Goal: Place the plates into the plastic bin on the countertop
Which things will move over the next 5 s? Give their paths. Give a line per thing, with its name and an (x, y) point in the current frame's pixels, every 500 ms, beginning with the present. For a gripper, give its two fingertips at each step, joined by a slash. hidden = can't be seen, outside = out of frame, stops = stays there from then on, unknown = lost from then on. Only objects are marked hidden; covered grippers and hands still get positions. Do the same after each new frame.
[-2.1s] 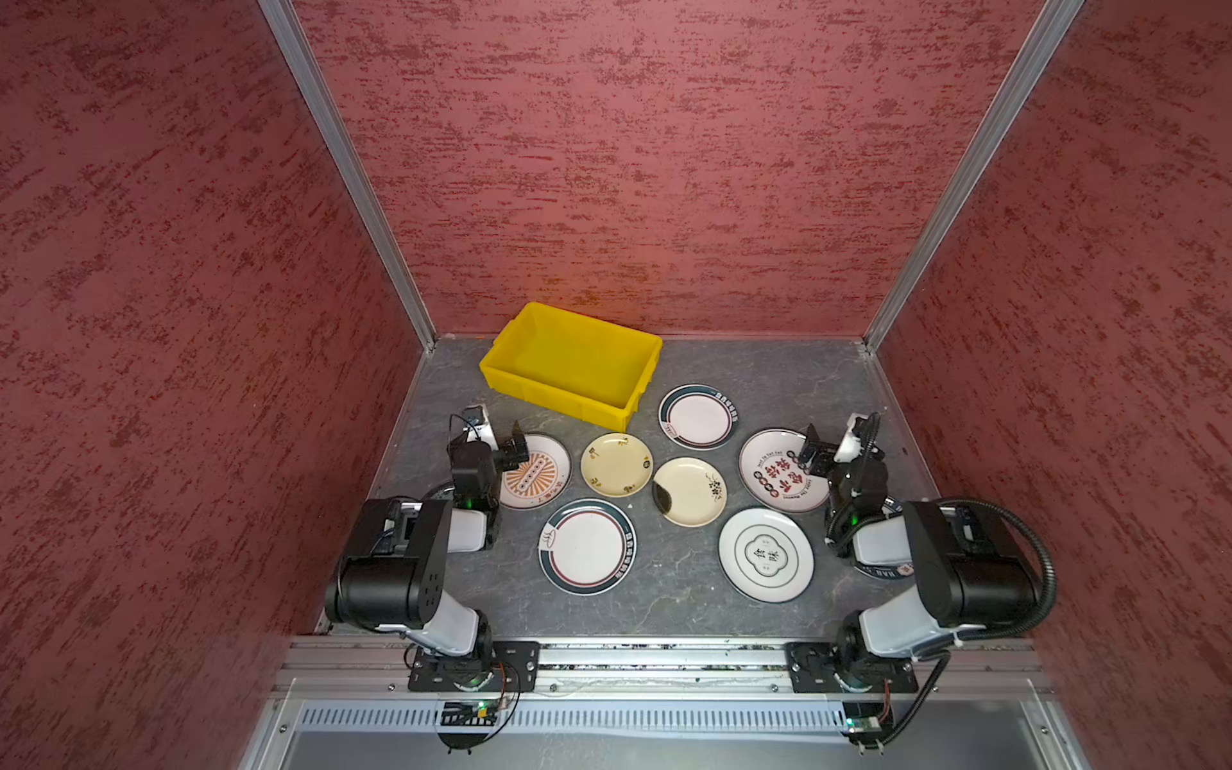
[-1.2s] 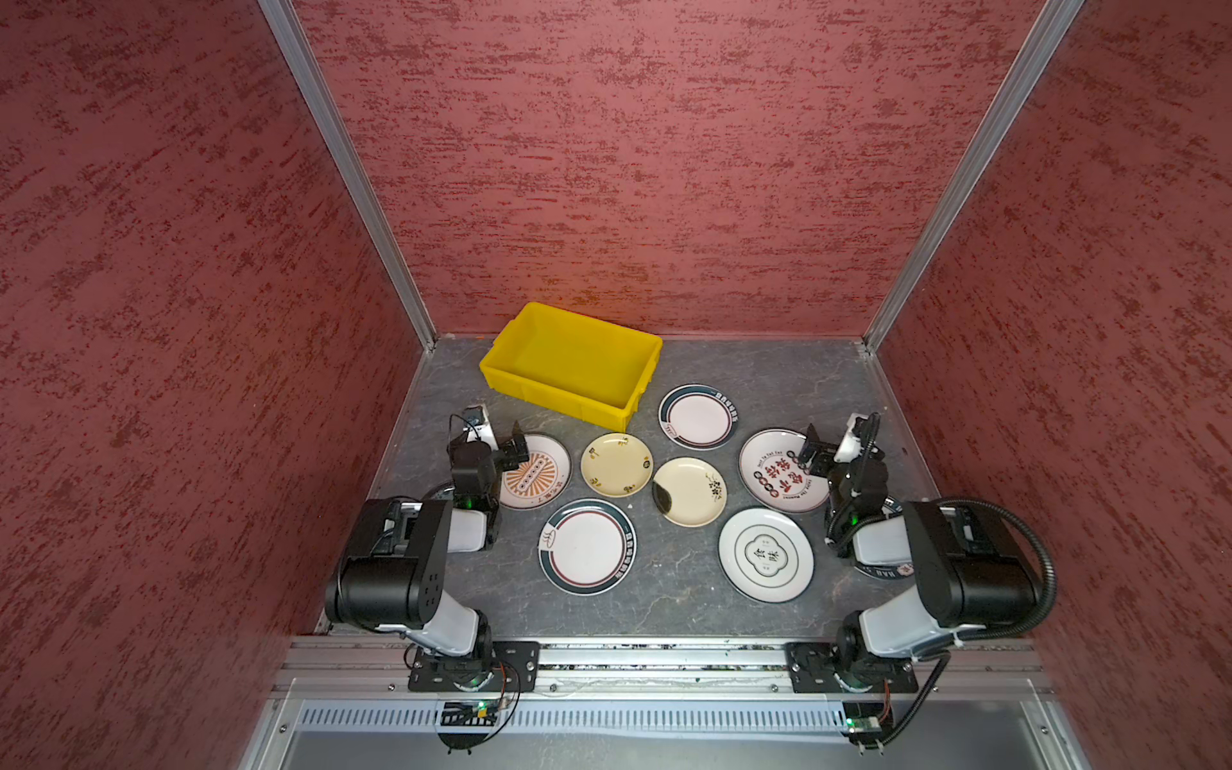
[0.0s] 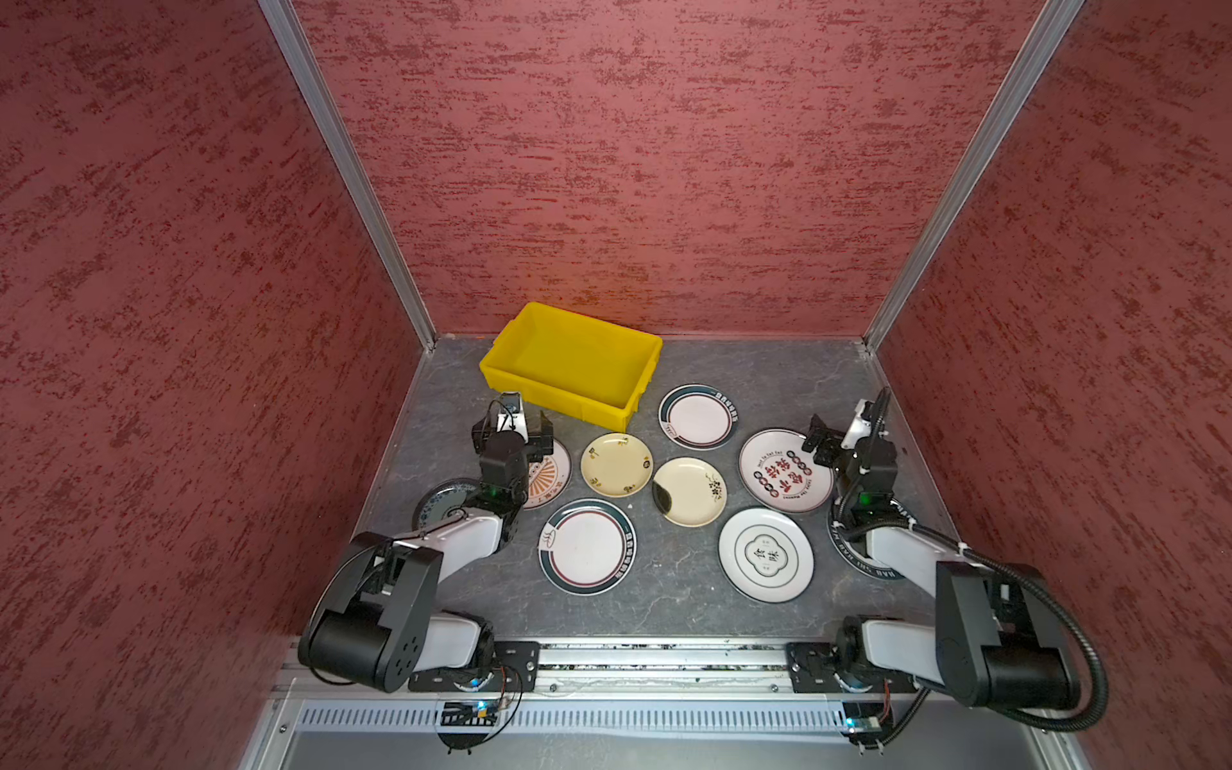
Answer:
white plate with dark lettered rim: (874, 535) (874, 535) (874, 535) (874, 535) (874, 534) (874, 531) (874, 531) (874, 530) (874, 521) (874, 511) (874, 502)
robot's left gripper: (492, 415)/(540, 413) (500, 417)/(549, 413) (503, 419)/(553, 414) (521, 437)/(567, 431) (532, 445)/(576, 441) (538, 444)/(582, 442) (538, 444)/(581, 442) (536, 448)/(579, 444) stops
robot's right gripper: (816, 416)/(862, 429) (819, 402)/(863, 420) (820, 407)/(864, 427) (839, 434)/(882, 464) (876, 488)/(912, 534) (864, 530)/(888, 582) (843, 547)/(864, 600) (847, 532)/(860, 583) (850, 517)/(860, 566) (852, 507)/(861, 552) (854, 506)/(858, 544)

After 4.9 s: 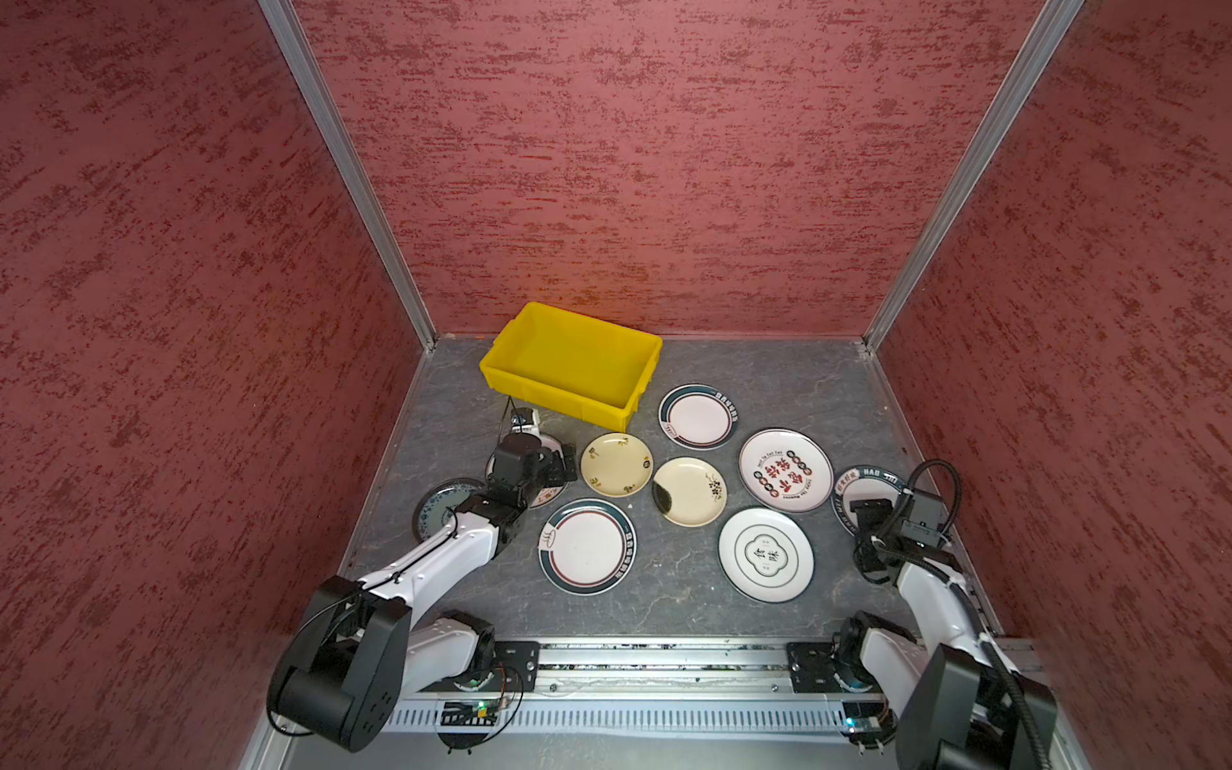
white plate with dark lettered rim: (874, 504) (874, 494) (872, 490) (872, 484) stops
robot's right gripper: (854, 508)/(859, 546) (854, 507)/(856, 536) (851, 510)/(852, 529) (850, 515)/(850, 525) (849, 520)/(849, 525) (851, 522)/(852, 532) (859, 512)/(860, 540) (863, 510)/(860, 531) (863, 519)/(862, 527) (867, 516)/(866, 519) (872, 508)/(872, 510)

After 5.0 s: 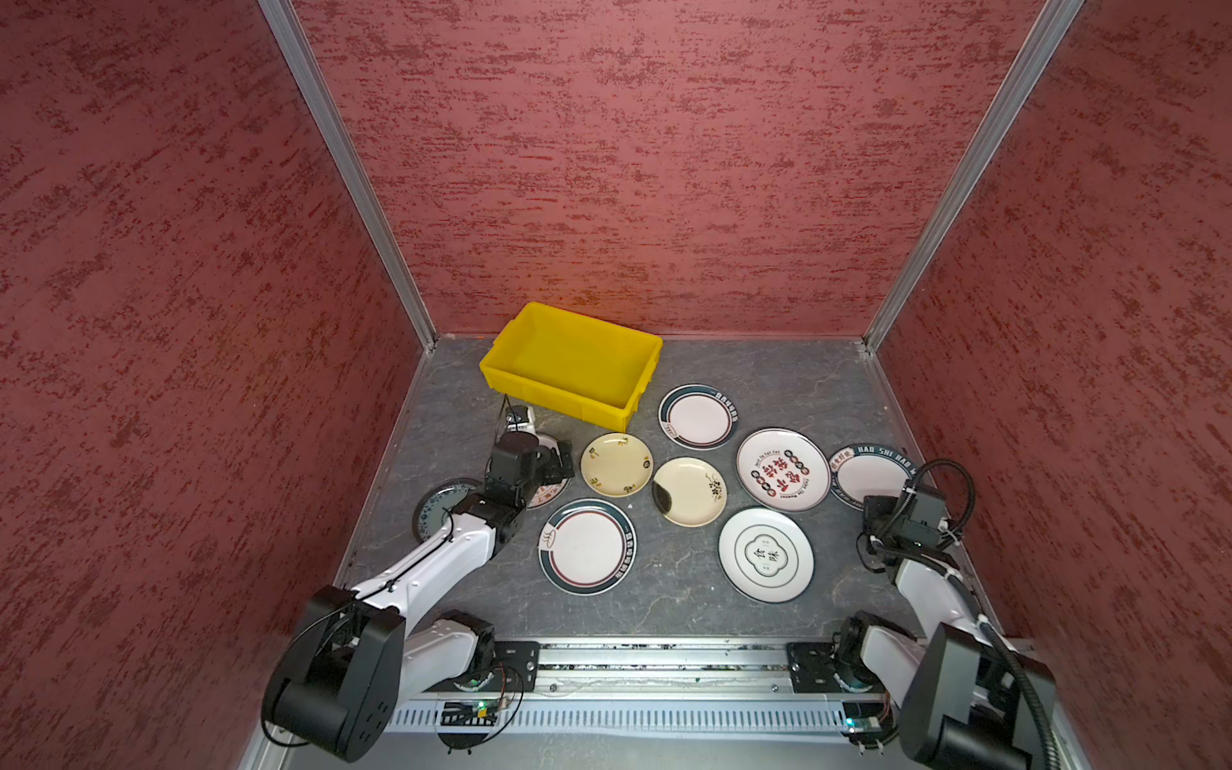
white plate with dark lettered rim: (874, 477) (886, 472) (884, 457) (832, 422) (724, 393) (674, 393) (653, 392) (648, 391) (640, 386) (596, 359) (584, 356)
robot's left gripper: (524, 449)/(569, 443) (525, 446)/(569, 440) (525, 445)/(570, 439) (534, 446)/(577, 443) (561, 441)/(599, 444) (588, 442)/(618, 446) (596, 425)/(616, 427) (615, 408)/(618, 408) (609, 403)/(610, 403) (571, 357)/(573, 356) (560, 364)/(562, 363)
robot's right gripper: (872, 508)/(872, 510) (891, 502)/(891, 503) (892, 489)/(893, 491) (847, 453)/(848, 455) (757, 416)/(757, 417) (710, 414)/(711, 414) (690, 412)/(690, 412) (683, 414)/(683, 414) (669, 411)/(685, 419) (676, 396)/(699, 403) (693, 402)/(721, 408)

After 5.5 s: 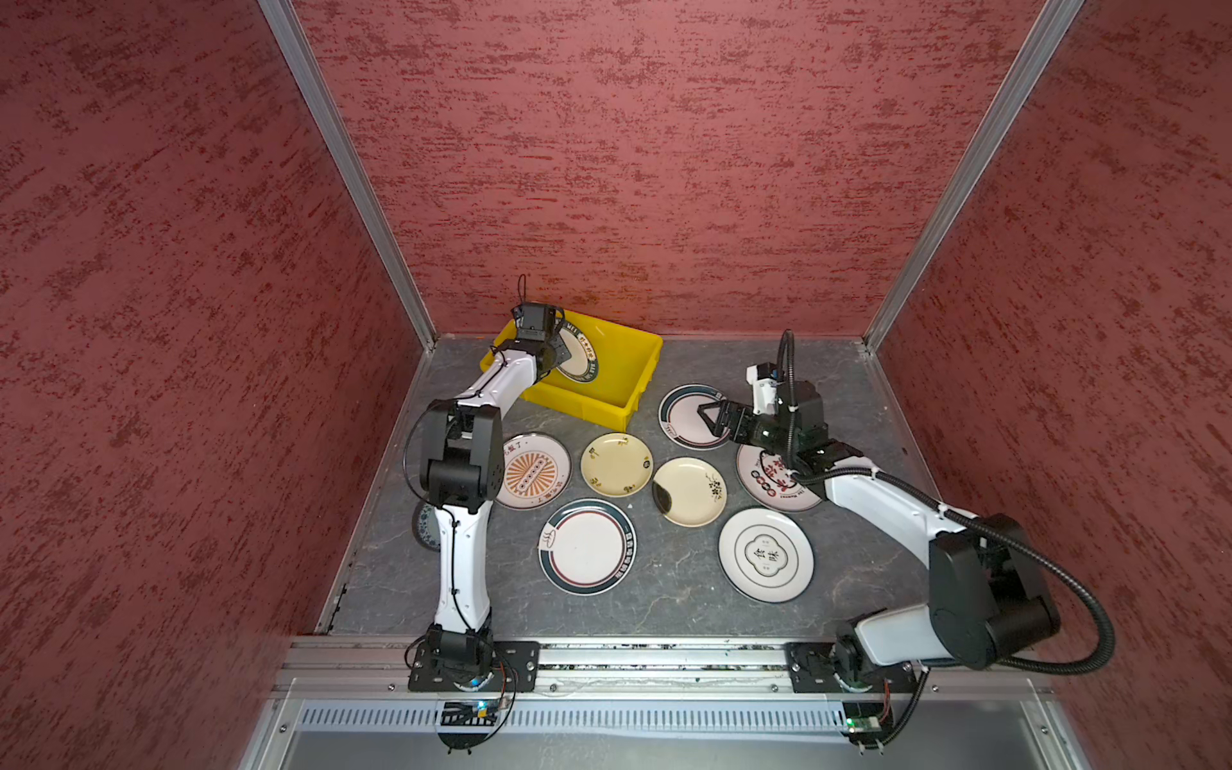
robot's left gripper: (548, 354)/(550, 354) (544, 369)/(559, 362) (541, 369)/(578, 357) (532, 362)/(573, 349) (529, 407)/(572, 394) (553, 444)/(593, 437) (561, 443)/(600, 438) (566, 440)/(603, 437) (569, 441)/(605, 438) (576, 447)/(611, 444) (578, 447)/(613, 444)
robot's right gripper: (701, 408)/(732, 415) (707, 410)/(738, 421) (720, 416)/(749, 433) (749, 414)/(781, 434) (780, 432)/(815, 455) (789, 452)/(823, 480) (793, 467)/(823, 499) (798, 483)/(823, 517) (802, 488)/(815, 510) (804, 488)/(813, 505) (804, 491)/(807, 498)

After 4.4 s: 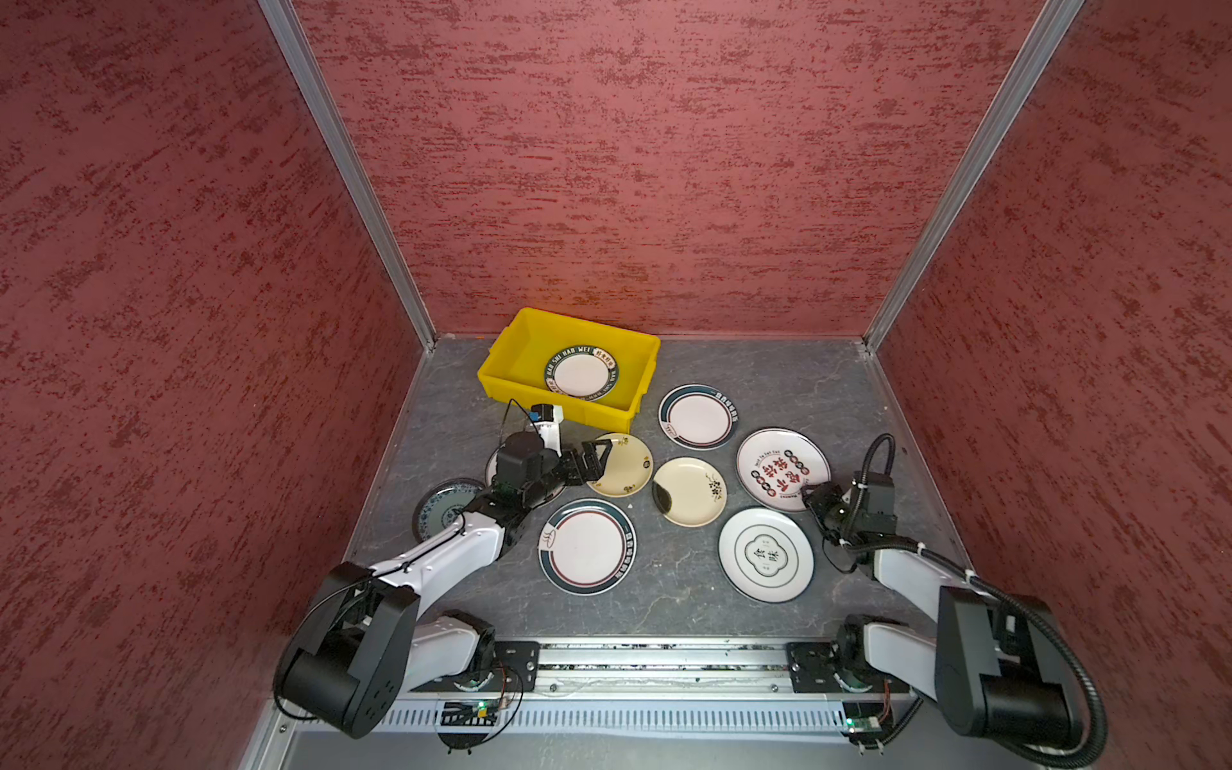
white plate with red characters: (783, 470) (780, 466) (775, 460) (775, 457) (749, 449) (702, 444) (658, 443) (653, 448) (645, 450) (591, 404) (575, 379)
robot's left gripper: (575, 447)/(611, 444) (578, 447)/(613, 444) (578, 447)/(613, 444) (580, 446)/(615, 444) (592, 446)/(625, 445) (602, 445)/(628, 444) (614, 446)/(624, 446) (616, 445)/(618, 445) (612, 448)/(613, 448) (558, 415)/(559, 414) (537, 366)/(539, 365)
robot's right gripper: (804, 488)/(813, 506) (804, 491)/(808, 499) (802, 485)/(803, 487) (807, 484)/(807, 486) (791, 467)/(791, 468) (730, 453)/(731, 454) (698, 450)/(699, 450) (685, 448)/(696, 455) (681, 438)/(705, 450) (692, 435)/(721, 443) (704, 454)/(738, 463)

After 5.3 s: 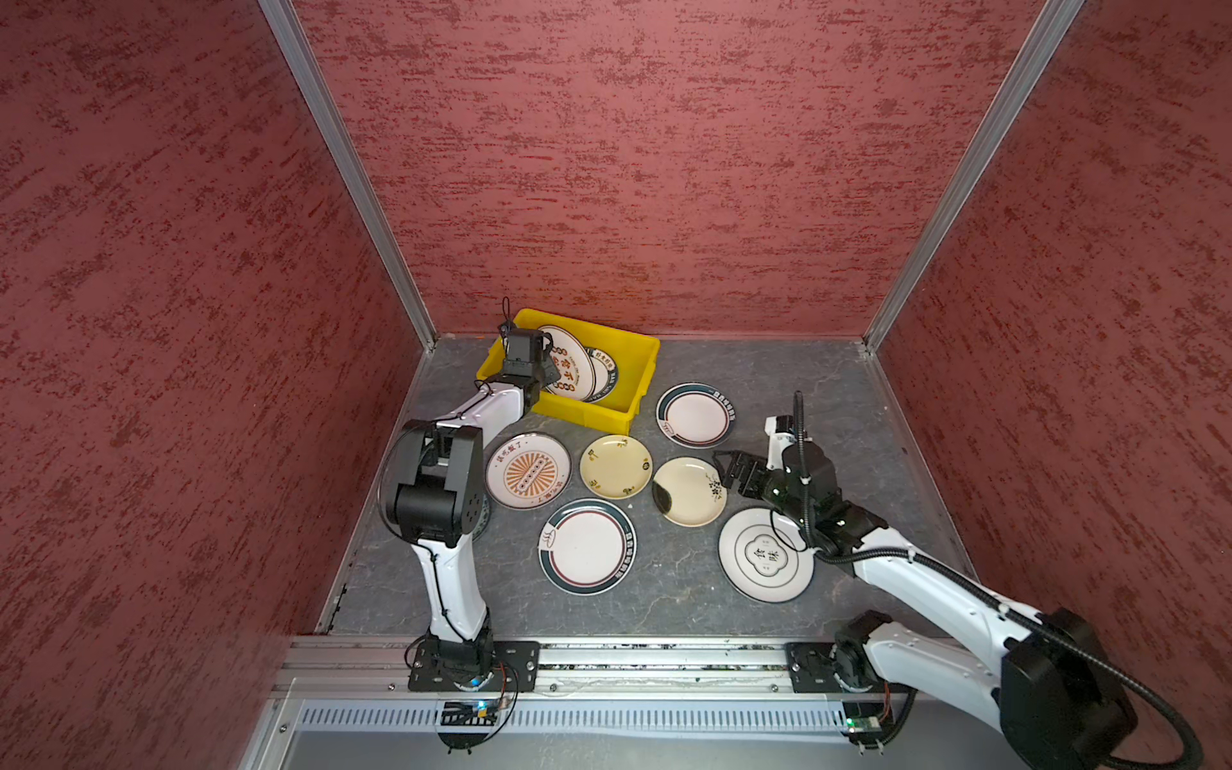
white plate with red characters: (566, 364) (577, 368) (585, 373) stops
robot's left gripper: (537, 366)/(539, 365) (540, 368)/(553, 362) (539, 374)/(576, 362) (541, 354)/(581, 344) (550, 370)/(592, 360) (570, 400)/(609, 390) (569, 401)/(608, 391) (565, 412)/(604, 402) (562, 422)/(602, 411) stops
robot's right gripper: (713, 455)/(749, 464) (718, 458)/(755, 467) (724, 464)/(762, 475) (748, 458)/(790, 475) (772, 484)/(814, 507) (774, 511)/(813, 536) (780, 521)/(814, 543) (789, 518)/(817, 537) stops

